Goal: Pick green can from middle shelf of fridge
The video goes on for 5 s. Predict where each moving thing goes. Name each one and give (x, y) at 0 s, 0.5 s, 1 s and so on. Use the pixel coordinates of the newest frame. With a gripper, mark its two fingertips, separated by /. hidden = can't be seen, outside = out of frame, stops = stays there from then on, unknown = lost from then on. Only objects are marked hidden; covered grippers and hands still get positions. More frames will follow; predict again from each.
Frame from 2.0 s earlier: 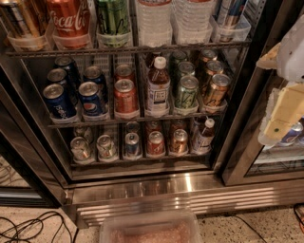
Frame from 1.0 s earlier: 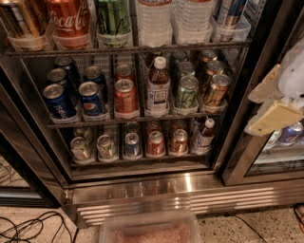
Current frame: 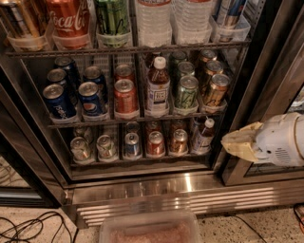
robot gripper: (223, 144)/(223, 139) (212, 136)/(213, 132) (206, 136)/(208, 131) (196, 138)/(198, 134) (195, 136)/(199, 132) (189, 131)/(193, 126) (189, 129)/(192, 124) (188, 123)/(192, 118) (188, 118)/(192, 114) (185, 116)/(195, 109) (175, 119)/(201, 101)

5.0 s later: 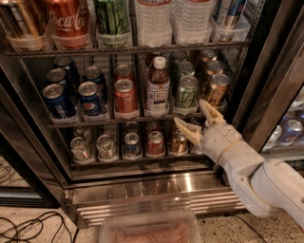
green soda can: (186, 93) (186, 93) (186, 93) (186, 93) (186, 93) (185, 93) (183, 93) (181, 89) (180, 84) (183, 86) (190, 92)
green soda can: (178, 66) (178, 66) (178, 66) (178, 66) (178, 66) (178, 66) (178, 66) (178, 66) (178, 67) (179, 71) (181, 76)
robot gripper: (175, 119)/(201, 101) (175, 115)/(200, 96) (174, 110)/(200, 92) (173, 105)/(199, 87) (171, 100)/(199, 81) (171, 98)/(197, 81) (171, 96)/(195, 80) (169, 93)/(192, 75) (167, 88)/(191, 70) (171, 90)/(195, 71) (177, 95)/(202, 76)

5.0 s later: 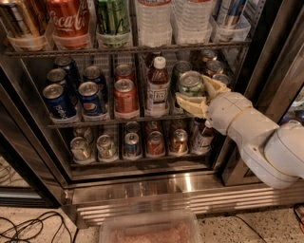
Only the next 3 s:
green soda can: (190, 92) (194, 103) (193, 110) (192, 114) (193, 117) (191, 129) (188, 138)
robot gripper: (177, 95)/(202, 76) (181, 106)/(207, 86) (179, 113)/(206, 93) (178, 117)/(204, 96) (179, 120)/(206, 98) (176, 133)/(204, 108) (173, 143)/(201, 117)

